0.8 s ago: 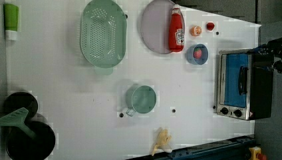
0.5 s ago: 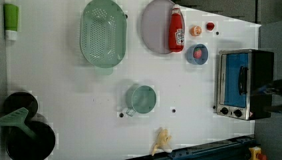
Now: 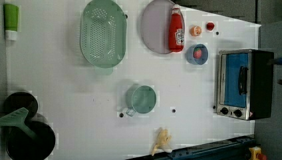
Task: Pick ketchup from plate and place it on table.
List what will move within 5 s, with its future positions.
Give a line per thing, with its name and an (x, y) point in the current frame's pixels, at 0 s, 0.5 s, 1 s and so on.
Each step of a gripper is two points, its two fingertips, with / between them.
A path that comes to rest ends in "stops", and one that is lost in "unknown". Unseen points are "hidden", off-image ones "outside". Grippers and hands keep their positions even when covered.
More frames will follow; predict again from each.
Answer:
red ketchup bottle: (176, 31) (176, 31) (176, 31) (176, 31) (176, 29) (176, 27) (176, 25) (188, 23) (208, 22) (255, 26) (241, 58)
black robot gripper: (267, 62)/(278, 82) (212, 56)/(224, 70) (187, 54)/(201, 61) (180, 42)/(194, 48) (175, 39)/(188, 43) (170, 37)/(183, 39) (167, 33)/(179, 34) (178, 31)/(191, 33) (196, 31)/(209, 34) (240, 36)/(251, 39) (228, 66)/(240, 69)

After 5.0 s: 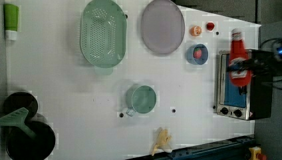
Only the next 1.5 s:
red ketchup bottle: (239, 61) (210, 74) (199, 74) (189, 75)
black robot gripper: (227, 69)/(238, 71) (199, 82)/(211, 83) (194, 81)/(207, 84) (189, 81)/(202, 86)

